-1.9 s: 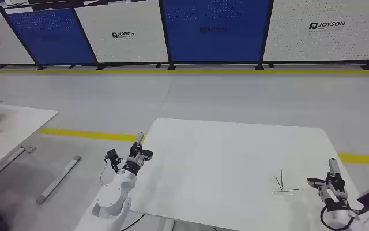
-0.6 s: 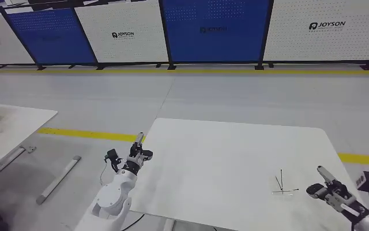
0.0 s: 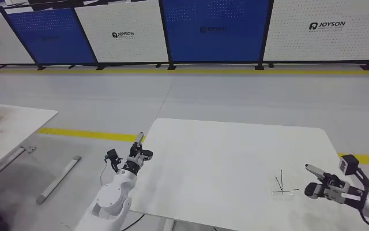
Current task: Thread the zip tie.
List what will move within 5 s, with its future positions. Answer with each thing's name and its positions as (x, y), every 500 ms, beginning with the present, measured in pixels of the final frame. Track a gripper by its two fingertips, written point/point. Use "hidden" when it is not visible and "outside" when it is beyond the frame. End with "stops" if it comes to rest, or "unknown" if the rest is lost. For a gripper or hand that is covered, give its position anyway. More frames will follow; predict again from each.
black zip tie: (286, 191) (286, 191) (286, 191) (286, 191) (286, 191) (286, 191) (286, 191) (290, 189) (297, 186) (303, 186) (294, 183)
robot's right gripper: (308, 165)/(306, 189) (306, 175)/(313, 196) (299, 177)/(314, 198) (292, 174)/(309, 195) (290, 178)/(308, 197) (294, 185)/(303, 193) (295, 187)/(299, 191) (299, 188)/(299, 188) (317, 186)/(317, 186) (318, 186)/(318, 186) (303, 176)/(303, 176)

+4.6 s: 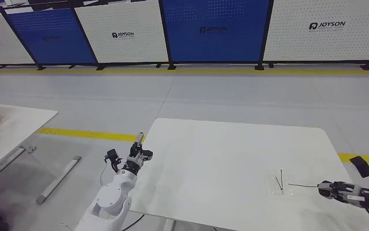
black zip tie: (304, 186) (291, 182) (278, 179) (266, 176) (258, 176) (257, 176) (254, 173) (252, 168) (251, 165) (247, 164) (241, 160)
robot's left gripper: (148, 151)/(141, 132) (148, 151)/(141, 132) (148, 151)/(141, 132) (148, 151)/(141, 132) (148, 151)/(141, 132) (148, 151)/(141, 132) (148, 151)/(141, 132) (149, 150)/(142, 130) (164, 152)/(163, 128) stops
robot's right gripper: (318, 186)/(318, 186) (293, 175)/(293, 175) (278, 174)/(278, 174) (278, 174)/(278, 174) (269, 173)/(269, 173) (269, 173)/(269, 173) (263, 170)/(263, 170) (263, 165)/(263, 165) (262, 162)/(262, 161) (261, 162)/(261, 162) (246, 158)/(247, 158)

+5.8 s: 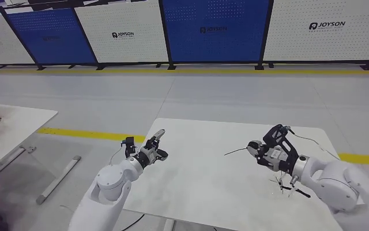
black zip tie: (236, 150) (234, 150) (233, 151) (231, 152) (227, 154) (227, 153) (225, 151) stops
robot's left gripper: (164, 152)/(163, 128) (164, 152)/(163, 128) (181, 159)/(176, 131) (188, 163)/(181, 134) (202, 171)/(194, 138) (202, 171)/(194, 138) (202, 171)/(194, 138) (214, 170)/(203, 135) (218, 169)/(210, 135) (221, 169)/(214, 135) (224, 170)/(217, 136)
robot's right gripper: (247, 147)/(247, 147) (242, 148)/(243, 148) (242, 148)/(243, 148) (240, 150)/(240, 149) (235, 151)/(235, 151) (235, 151)/(235, 151) (231, 148)/(231, 147) stops

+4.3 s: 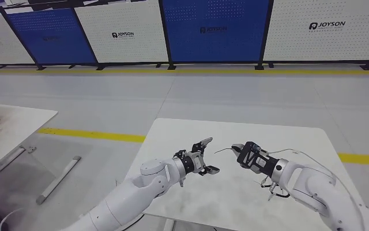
robot's left gripper: (218, 169)/(211, 135) (221, 169)/(214, 135) (226, 165)/(220, 138) (224, 150)/(224, 150) (223, 149)/(223, 149) (224, 163)/(218, 137) (224, 155)/(221, 143) (223, 149)/(223, 149) (216, 146)/(216, 146) stops
robot's right gripper: (231, 148)/(231, 147) (231, 148)/(231, 147) (231, 148)/(231, 147) (231, 148)/(231, 147) (232, 148)/(232, 148) (231, 150)/(231, 150) (231, 150)/(231, 150) (231, 151)/(232, 150) (239, 159)/(262, 136) (238, 161)/(264, 135) (243, 159)/(267, 137)

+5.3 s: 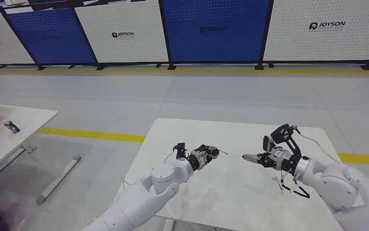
black zip tie: (219, 150) (219, 150) (219, 150) (219, 150) (219, 150) (219, 150) (219, 150) (217, 147) (223, 152) (229, 155) (231, 157)
robot's left gripper: (216, 146)/(216, 146) (216, 146)/(216, 146) (216, 146)/(216, 146) (216, 146)/(216, 146) (216, 146)/(216, 146) (216, 146)/(216, 146) (216, 146)/(216, 146) (215, 144)/(215, 144) (222, 149)/(222, 149) (227, 151)/(227, 151) (228, 152)/(228, 152)
robot's right gripper: (243, 157)/(263, 141) (248, 156)/(265, 149) (250, 157)/(263, 153) (250, 157)/(261, 159) (248, 158)/(257, 171) (248, 158)/(257, 171) (260, 156)/(255, 168) (262, 151)/(255, 167) (242, 160)/(244, 175) (239, 155)/(242, 170) (238, 152)/(239, 167)

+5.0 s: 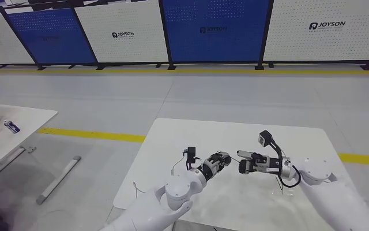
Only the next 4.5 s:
robot's left gripper: (228, 152)/(228, 152) (227, 152)/(227, 151) (227, 150)/(227, 150) (229, 151)/(229, 151) (225, 163)/(229, 142) (224, 163)/(230, 143) (226, 162)/(229, 141) (227, 162)/(230, 146) (230, 157)/(230, 156) (230, 157)/(230, 157)
robot's right gripper: (238, 152)/(239, 167) (239, 151)/(239, 167) (235, 157)/(235, 163) (234, 161)/(234, 161) (235, 161)/(235, 161) (237, 164)/(237, 164) stops

